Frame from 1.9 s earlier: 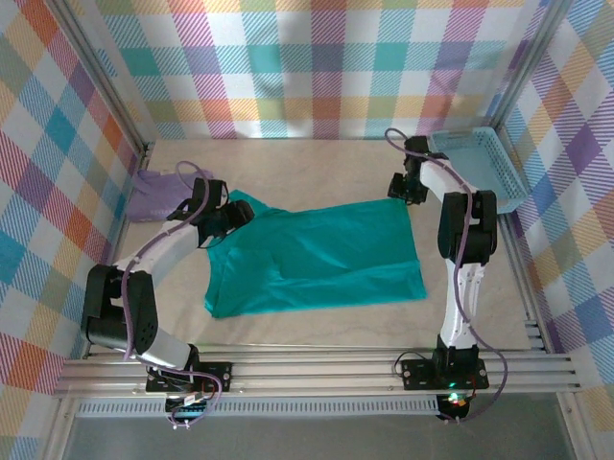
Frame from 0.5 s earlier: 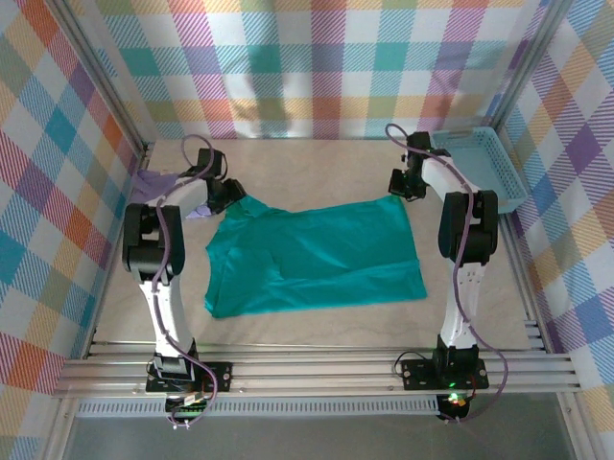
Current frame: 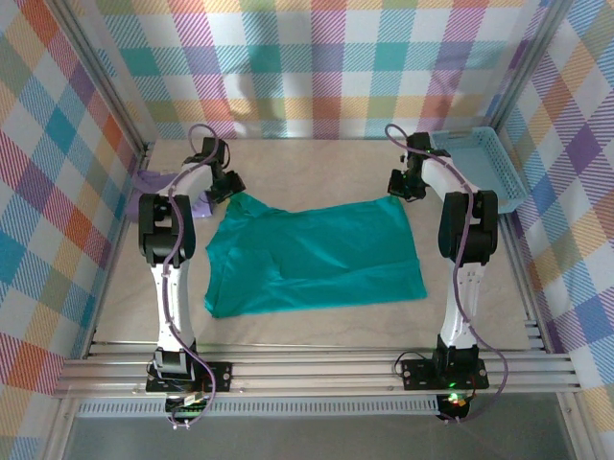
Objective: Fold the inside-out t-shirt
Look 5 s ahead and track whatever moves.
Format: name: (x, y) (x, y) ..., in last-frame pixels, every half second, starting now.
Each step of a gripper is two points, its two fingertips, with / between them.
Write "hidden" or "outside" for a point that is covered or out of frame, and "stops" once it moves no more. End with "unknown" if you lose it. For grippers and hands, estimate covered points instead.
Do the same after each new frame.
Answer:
teal t-shirt: (313, 257) (313, 257) (313, 255) (313, 253) (313, 261) (313, 270) stops
robot's left gripper: (227, 196)/(238, 190) (230, 196)/(233, 194) (229, 193)/(230, 192) (223, 184)/(223, 184) (214, 205)/(214, 205) (217, 239)/(217, 239) (217, 258)/(218, 258) (224, 274)/(224, 274) stops
robot's right gripper: (396, 194)/(397, 194) (396, 194)/(396, 194) (397, 191)/(398, 191) (401, 187)/(402, 187) (412, 201)/(413, 201) (418, 226)/(419, 226) (419, 245)/(419, 245) (388, 228)/(402, 227) (265, 285)/(279, 261) (245, 283)/(260, 256) (257, 267)/(273, 246)

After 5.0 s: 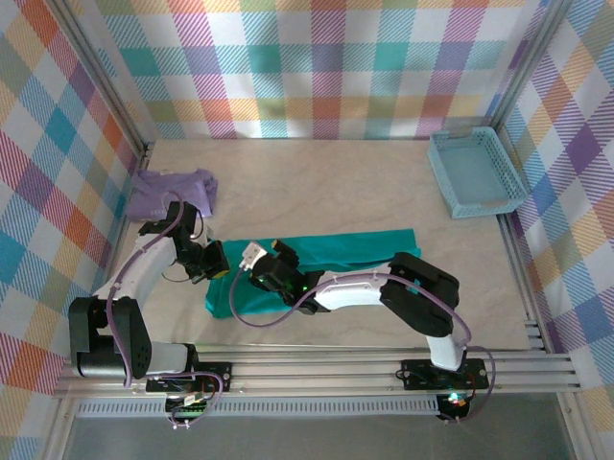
teal t-shirt: (313, 273) (313, 273) (313, 273) (313, 273) (313, 273) (313, 273) (313, 273) (313, 273) (317, 272) (318, 269) (285, 258)
robot's left gripper: (226, 271)/(226, 271) (226, 271)/(226, 271) (223, 279)/(224, 278) (211, 279)/(222, 272) (234, 256)/(240, 251) (227, 258)/(236, 251) (198, 273)/(226, 255) (208, 281)/(234, 267) (234, 279)/(248, 273) (243, 274)/(243, 273) (220, 241)/(221, 241)
robot's right gripper: (257, 268)/(273, 246) (269, 262)/(277, 252) (279, 277)/(284, 271) (282, 297)/(289, 287) (266, 282)/(270, 278) (275, 295)/(279, 291) (270, 291)/(283, 279) (273, 291)/(287, 278) (278, 294)/(292, 282) (283, 291)/(297, 279) (317, 265)/(334, 255)

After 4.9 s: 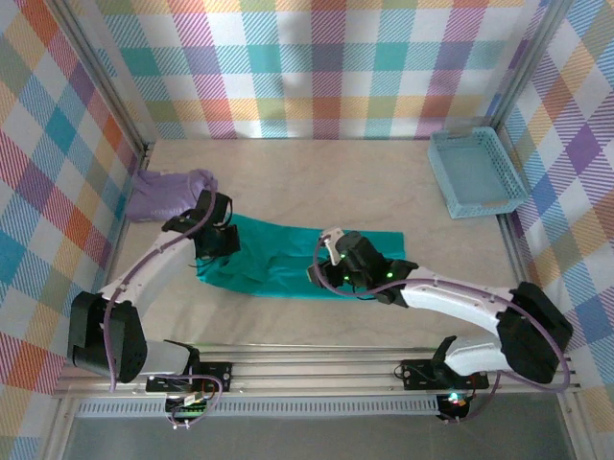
teal t-shirt: (295, 260) (245, 251) (263, 257) (281, 262) (292, 265) (290, 266) (290, 266) (302, 278) (310, 287) stops
robot's left gripper: (227, 246)/(228, 245) (181, 220)/(181, 220) (214, 229)/(214, 229) (280, 248)/(280, 248) (323, 257)/(330, 259) (300, 252)/(314, 252) (253, 241)/(267, 236) (262, 292)/(277, 289) (282, 262)/(300, 259) (287, 229)/(308, 230) (296, 240)/(313, 241)
robot's right gripper: (311, 269)/(327, 258) (331, 260)/(349, 251) (343, 261)/(361, 253) (357, 258)/(376, 251) (368, 266)/(388, 261) (361, 266)/(380, 262) (305, 288)/(315, 284) (328, 253)/(338, 252) (346, 244)/(366, 241) (348, 262)/(369, 267) (345, 262)/(364, 268)

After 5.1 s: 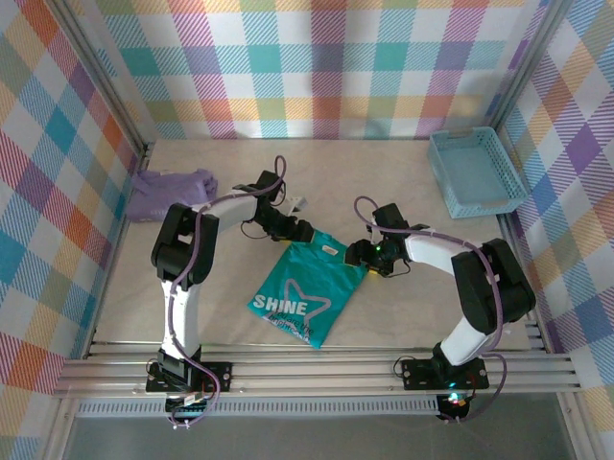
teal t-shirt: (310, 287) (310, 287) (317, 239) (324, 191) (329, 164) (336, 225) (342, 256) (341, 257) (340, 253) (339, 248) (339, 246)
robot's left gripper: (297, 241)/(312, 242) (303, 243)/(309, 243) (305, 241)/(306, 241) (298, 208)/(298, 208) (298, 144)/(298, 144) (307, 237)/(307, 237) (308, 255)/(309, 255) (307, 247)/(309, 247) (288, 237)/(306, 236) (305, 241)/(322, 241) (299, 238)/(318, 238)
robot's right gripper: (346, 262)/(363, 268) (349, 262)/(360, 266) (347, 255)/(349, 256) (351, 209)/(352, 210) (356, 142)/(357, 141) (365, 226)/(366, 226) (367, 245)/(368, 245) (361, 237)/(362, 237) (360, 226)/(373, 227) (352, 236)/(365, 237) (359, 231)/(375, 233)

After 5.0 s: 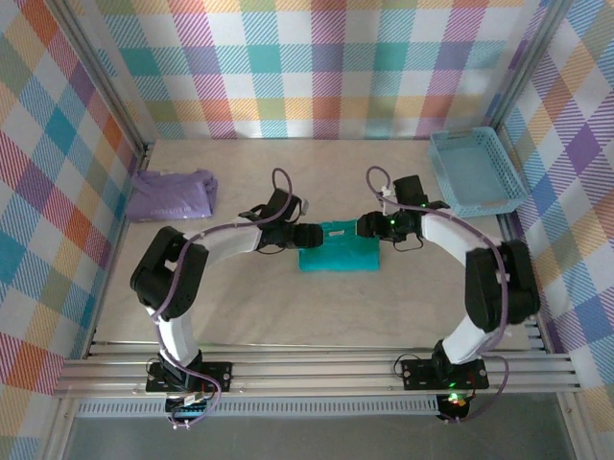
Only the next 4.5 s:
teal t-shirt: (339, 246) (339, 246) (344, 247) (304, 231) (224, 181) (176, 186) (165, 194) (160, 194) stops
robot's left gripper: (299, 239)/(318, 238) (296, 244)/(319, 241) (320, 245)/(326, 245) (286, 220)/(287, 220) (211, 156)/(213, 157) (164, 164)/(166, 164) (128, 183)/(151, 183) (129, 194)/(164, 178) (166, 246)/(198, 233) (192, 233)/(224, 228)
robot's right gripper: (359, 231)/(375, 234) (360, 241)/(378, 245) (358, 245)/(373, 250) (366, 226)/(384, 229) (363, 225)/(381, 227) (361, 225)/(378, 227) (363, 229)/(381, 231) (387, 220)/(419, 220) (404, 234)/(438, 234) (408, 220)/(441, 221)

